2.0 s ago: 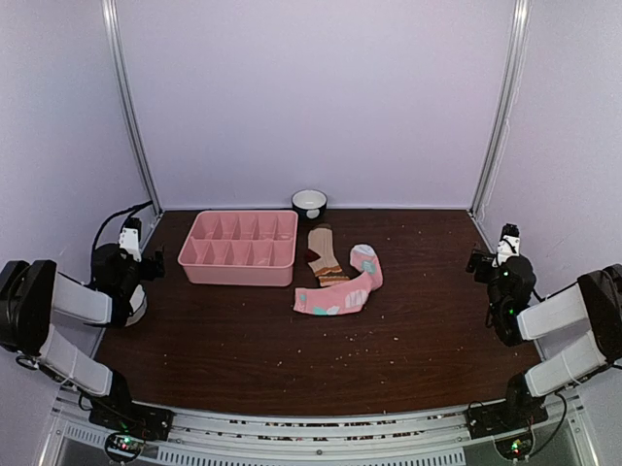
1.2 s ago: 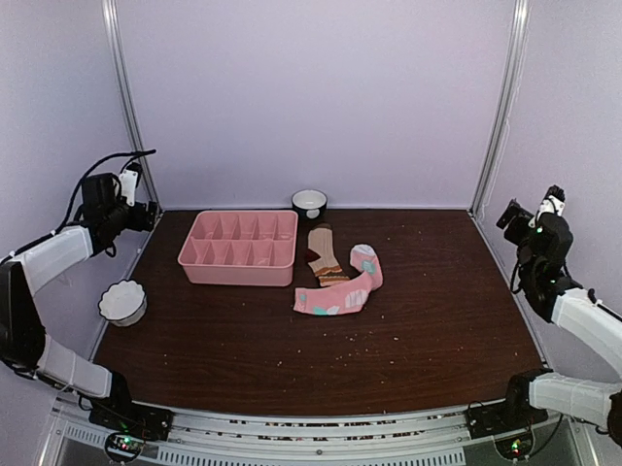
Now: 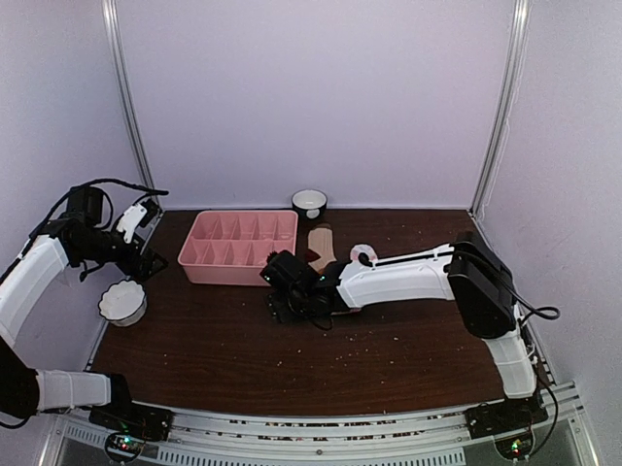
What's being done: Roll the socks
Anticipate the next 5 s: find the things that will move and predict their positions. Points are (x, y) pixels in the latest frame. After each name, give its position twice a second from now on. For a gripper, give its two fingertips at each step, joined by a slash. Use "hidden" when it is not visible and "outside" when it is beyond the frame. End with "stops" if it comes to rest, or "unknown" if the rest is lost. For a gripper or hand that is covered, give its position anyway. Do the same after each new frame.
pink patterned sock: (346, 291) (346, 291) (349, 291) (345, 309) (343, 320) (346, 324) (348, 326) (348, 326) (350, 326) (352, 322) (353, 321)
robot's left gripper: (144, 244)/(167, 264) (151, 249)/(172, 269) (157, 247)/(175, 268) (207, 270)/(212, 299) (265, 298)/(259, 334) (307, 328)/(299, 353) (322, 348)/(311, 372) (319, 364)/(306, 389) (321, 369)/(312, 387) (316, 375)/(314, 380) (314, 368)/(312, 373)
robot's right gripper: (275, 303)/(301, 291) (287, 304)/(306, 296) (308, 310)/(309, 310) (318, 355)/(319, 355) (316, 372)/(317, 372) (325, 375)/(328, 375) (327, 372)/(334, 372) (338, 367)/(352, 357) (351, 387)/(365, 363) (323, 404)/(329, 385) (336, 401)/(344, 379)

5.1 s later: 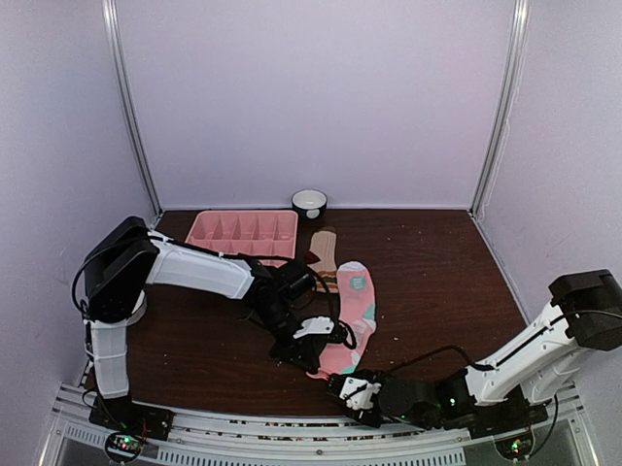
pink patterned sock: (353, 321) (353, 321) (354, 320) (356, 317) (359, 316) (360, 318) (356, 318) (341, 314) (327, 314) (328, 315) (333, 318)
robot's left gripper: (317, 368)/(315, 372) (317, 371)/(315, 375) (315, 357)/(304, 380) (323, 347)/(312, 375) (338, 342)/(331, 364) (348, 285)/(354, 308) (360, 297)/(367, 322) (321, 284)/(331, 306) (306, 279)/(315, 309) (295, 326)/(289, 354) (308, 335)/(300, 357)
robot's right gripper: (334, 400)/(343, 378) (330, 391)/(334, 380) (334, 380)/(335, 379) (348, 361)/(348, 360) (356, 365)/(356, 364) (356, 370)/(357, 370) (351, 373)/(351, 373) (338, 360)/(338, 359) (330, 362)/(330, 361) (331, 364)/(331, 363) (330, 370)/(331, 369)

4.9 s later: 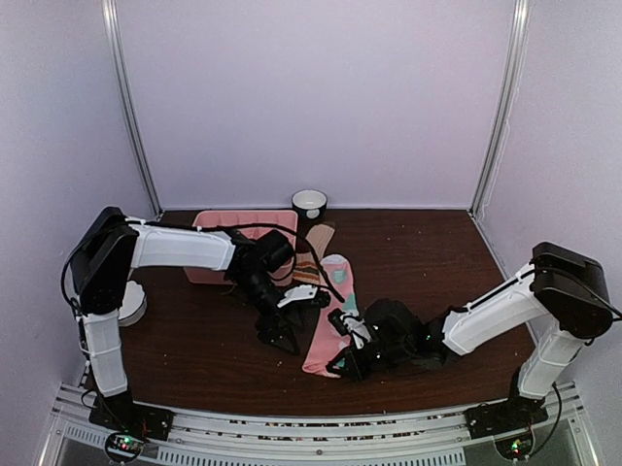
pink patterned sock: (332, 317) (336, 318) (338, 318) (339, 318) (341, 316) (345, 315) (347, 314) (344, 315) stops
robot's left gripper: (307, 332)/(299, 354) (321, 348)/(313, 368) (319, 361)/(314, 377) (318, 362)/(317, 369) (324, 360)/(324, 360) (327, 362)/(327, 362) (325, 364)/(325, 364) (316, 364)/(316, 369) (298, 339)/(292, 362) (320, 352)/(308, 377) (322, 360)/(317, 371)
robot's right gripper: (328, 368)/(329, 368) (332, 370)/(332, 370) (333, 370)/(333, 370) (334, 370)/(335, 369) (336, 387)/(348, 374) (352, 392)/(360, 373) (338, 385)/(342, 369) (332, 376)/(334, 370) stops

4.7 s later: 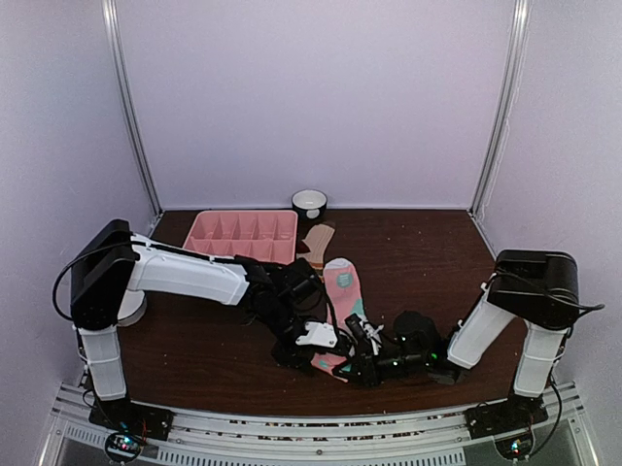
robot's left gripper: (323, 354)/(313, 375) (322, 363)/(321, 364) (324, 364)/(324, 365) (317, 370)/(317, 371) (314, 371)/(313, 372) (301, 345)/(295, 367) (321, 359)/(311, 376) (321, 360)/(319, 363) (319, 363)/(319, 364) (317, 365)/(317, 366) (316, 367)/(316, 368)
robot's right gripper: (334, 372)/(334, 372) (332, 372)/(334, 371) (355, 383)/(363, 370) (334, 385)/(341, 365) (334, 379)/(335, 374) (333, 378)/(334, 376) (334, 375)/(335, 373) (335, 377)/(341, 370) (353, 375)/(379, 348) (350, 382)/(371, 349) (322, 398)/(327, 375)

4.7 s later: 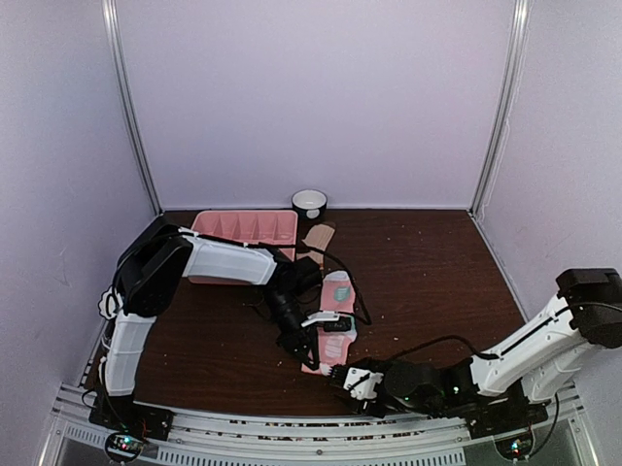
pink patterned sock: (334, 323) (334, 324) (334, 324) (334, 325) (334, 324) (336, 323) (332, 327) (324, 334) (320, 334) stops
robot's left gripper: (316, 367)/(316, 368) (315, 368)/(315, 368) (311, 366)/(307, 373) (303, 347)/(295, 367) (316, 362)/(307, 380) (317, 363)/(315, 367) (318, 367)/(317, 368) (311, 379)/(310, 380) (307, 378)/(306, 379) (305, 378)/(304, 379) (293, 359)/(283, 381)
robot's right gripper: (336, 396)/(345, 368) (321, 389)/(326, 369) (320, 381)/(323, 370) (322, 375)/(323, 372) (324, 372)/(325, 371) (326, 375)/(330, 369) (336, 370)/(359, 341) (358, 386)/(381, 353) (321, 398)/(329, 374) (314, 389)/(318, 375) (313, 381)/(314, 380)

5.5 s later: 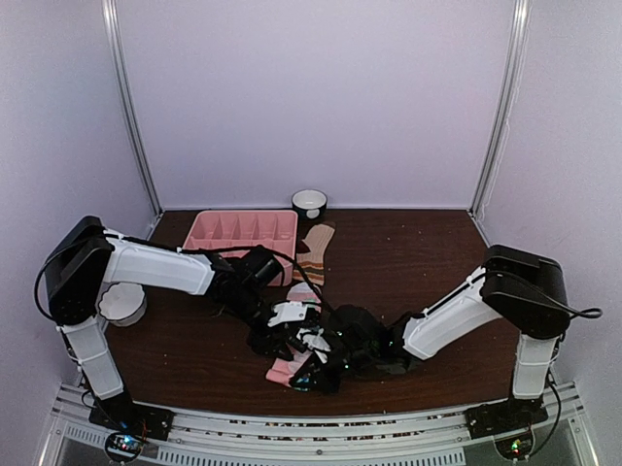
pink patterned sock: (300, 337) (304, 332) (310, 326) (313, 322) (313, 324) (314, 330) (314, 333) (314, 333) (312, 333) stops
robot's left gripper: (297, 340)/(292, 361) (291, 342)/(284, 368) (302, 354)/(293, 375) (302, 352)/(295, 369) (303, 360)/(302, 362) (297, 369)/(296, 371) (297, 376)/(296, 377) (296, 376)/(295, 377) (294, 363)/(286, 377) (287, 346)/(278, 369) (295, 354)/(287, 372)
robot's right gripper: (294, 382)/(295, 381) (306, 366)/(307, 365) (311, 364)/(312, 364) (309, 365)/(310, 365) (312, 368)/(319, 365) (344, 396)/(353, 378) (308, 398)/(313, 375) (305, 394)/(309, 374) (305, 380)/(307, 375) (305, 375)/(307, 372) (304, 371)/(305, 370)

